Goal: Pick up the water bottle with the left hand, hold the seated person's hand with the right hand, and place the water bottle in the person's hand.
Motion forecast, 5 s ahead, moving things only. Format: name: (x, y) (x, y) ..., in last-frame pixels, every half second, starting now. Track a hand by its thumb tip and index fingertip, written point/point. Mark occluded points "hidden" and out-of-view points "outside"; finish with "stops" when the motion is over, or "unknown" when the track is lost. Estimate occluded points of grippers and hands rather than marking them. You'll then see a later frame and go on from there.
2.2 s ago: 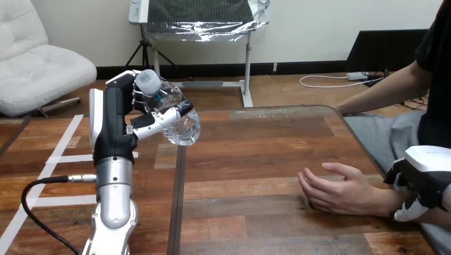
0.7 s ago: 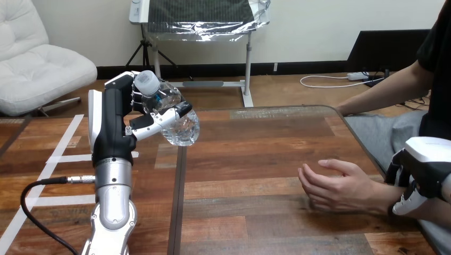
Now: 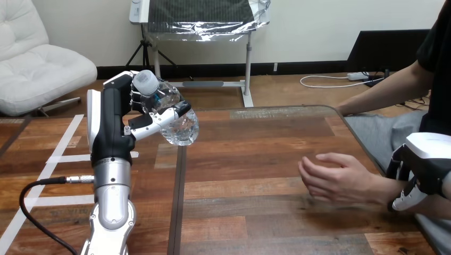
right robot hand: (390, 207)/(389, 178) (393, 206)/(390, 176) (393, 206)/(390, 174) (393, 206)/(390, 171) (392, 204)/(391, 167) (390, 196)/(392, 159) (390, 188)/(394, 152) (391, 181)/(396, 146) (390, 176)/(396, 141) stops
person's hand: (316, 156)/(303, 158) (315, 154)/(302, 156) (316, 149)/(304, 148) (314, 148)/(304, 148) (313, 147)/(304, 146) (315, 139)/(304, 138) (317, 131)/(307, 130) (320, 122)/(310, 122) (321, 116)/(311, 117) stops

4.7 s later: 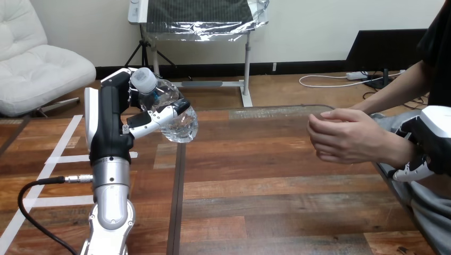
clear plastic water bottle: (168, 107) (169, 108) (170, 108) (171, 106) (173, 105) (181, 104) (195, 105) (201, 106) stops
left robot hand: (188, 103)/(150, 73) (190, 103)/(151, 73) (190, 103)/(152, 73) (191, 102)/(153, 72) (194, 101)/(156, 70) (202, 101)/(165, 70) (216, 102)/(180, 70) (222, 103)/(186, 71) stops
right robot hand: (390, 175)/(395, 139) (389, 173)/(395, 137) (389, 173)/(395, 137) (389, 172)/(396, 137) (388, 172)/(397, 135) (385, 170)/(396, 130) (383, 168)/(395, 124) (380, 167)/(393, 121) (376, 166)/(389, 119) (371, 164)/(382, 116) (366, 162)/(376, 113)
person's hand: (321, 115)/(311, 114) (321, 112)/(311, 113) (323, 110)/(311, 111) (324, 109)/(312, 111) (324, 108)/(313, 110) (324, 105)/(314, 106) (327, 100)/(315, 100) (327, 99)/(315, 100) (323, 101)/(313, 102) (318, 102)/(308, 103) (314, 101)/(304, 102)

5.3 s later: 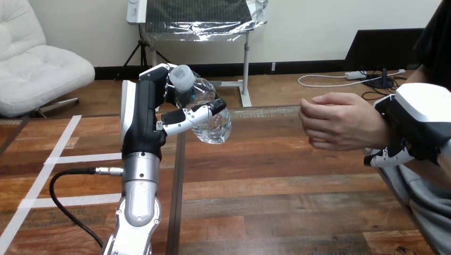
clear plastic water bottle: (203, 107) (204, 107) (206, 108) (209, 107) (213, 105) (216, 103) (218, 102) (220, 102) (221, 103) (225, 103) (230, 103)
left robot hand: (224, 104)/(188, 71) (225, 104)/(189, 71) (227, 104)/(191, 72) (230, 104)/(194, 71) (234, 102)/(199, 68) (237, 100)/(203, 66) (240, 100)/(205, 66) (241, 100)/(207, 66) (243, 100)/(209, 66) (247, 101)/(214, 66) (254, 102)/(221, 66)
right robot hand: (365, 161)/(374, 111) (363, 159)/(372, 110) (362, 160)/(370, 110) (360, 160)/(367, 109) (356, 159)/(362, 107) (352, 158)/(357, 106) (349, 158)/(354, 106) (347, 158)/(351, 106) (345, 158)/(349, 106) (341, 158)/(344, 107) (336, 159)/(338, 107)
person's hand: (312, 99)/(302, 100) (309, 97)/(299, 98) (305, 96)/(295, 97) (301, 96)/(291, 97) (296, 96)/(285, 98) (290, 97)/(275, 104) (285, 96)/(262, 114) (281, 93)/(253, 117) (277, 91)/(245, 119) (271, 92)/(237, 122) (264, 94)/(230, 125)

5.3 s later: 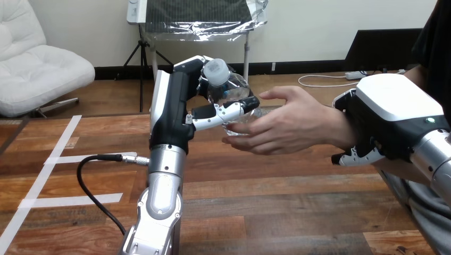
clear plastic water bottle: (233, 103) (245, 106) (253, 107) (261, 106) (267, 103) (271, 104) (272, 104) (273, 104) (277, 105) (288, 101) (292, 95)
left robot hand: (257, 102)/(225, 66) (271, 106)/(240, 69) (279, 108)/(248, 71) (287, 108)/(257, 69) (296, 106)/(268, 64) (300, 108)/(271, 66) (300, 109)/(273, 66) (301, 109)/(275, 66) (302, 112)/(280, 67) (312, 123)/(295, 61) (326, 115)/(295, 39)
right robot hand: (333, 159)/(335, 107) (331, 162)/(332, 109) (332, 163)/(333, 110) (332, 163)/(333, 111) (331, 164)/(332, 111) (331, 165)/(332, 111) (331, 165)/(331, 112) (331, 166)/(330, 112) (333, 170)/(329, 110) (333, 171)/(327, 104) (336, 170)/(327, 98)
person's hand: (259, 95)/(226, 126) (262, 92)/(225, 129) (266, 94)/(231, 127) (271, 89)/(242, 125) (279, 83)/(249, 121) (282, 85)/(251, 123) (283, 84)/(252, 122) (283, 83)/(252, 122) (288, 84)/(256, 120) (300, 85)/(264, 112) (308, 80)/(266, 104)

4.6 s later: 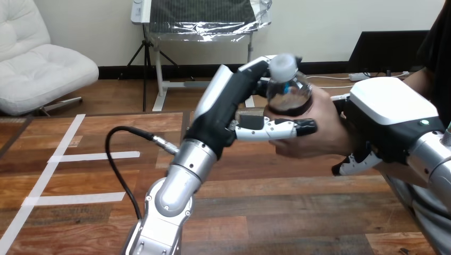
clear plastic water bottle: (290, 100) (292, 94) (291, 107) (289, 119) (286, 130) (284, 141) (284, 146) (294, 147) (308, 145) (325, 145) (343, 146)
left robot hand: (315, 126)/(299, 60) (329, 112)/(294, 34) (329, 112)/(294, 32) (328, 107)/(291, 26) (326, 101)/(287, 19) (324, 96)/(283, 11) (302, 77)/(264, 2) (281, 72)/(254, 7) (264, 69)/(242, 11) (260, 72)/(239, 14) (257, 76)/(237, 21)
right robot hand: (333, 171)/(326, 102) (337, 170)/(328, 97) (336, 170)/(323, 100) (336, 167)/(323, 95) (337, 163)/(324, 88) (338, 159)/(325, 81) (332, 134)/(337, 52) (333, 98)/(343, 36) (344, 71)/(352, 28) (387, 35)/(395, 12) (426, 3)/(434, 0)
person's hand: (303, 85)/(266, 111) (309, 79)/(266, 103) (307, 89)/(268, 115) (303, 100)/(267, 125) (298, 111)/(265, 135) (293, 121)/(263, 144) (293, 126)/(265, 150) (304, 129)/(274, 150) (321, 132)/(286, 145) (342, 135)/(304, 145) (361, 137)/(322, 145)

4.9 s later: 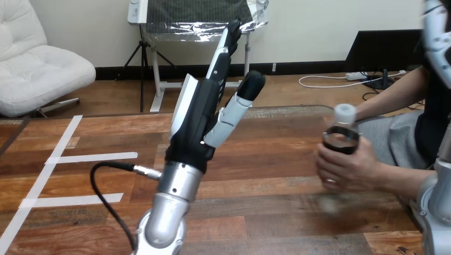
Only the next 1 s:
clear plastic water bottle: (340, 146) (355, 144) (364, 142)
left robot hand: (258, 75)/(237, 20) (252, 82)/(233, 27) (248, 81)/(227, 27)
right robot hand: (427, 4)/(433, 0) (424, 2)/(438, 0) (408, 1)/(423, 0)
person's hand: (357, 137)/(319, 145) (375, 135)/(335, 144) (385, 135)/(342, 142)

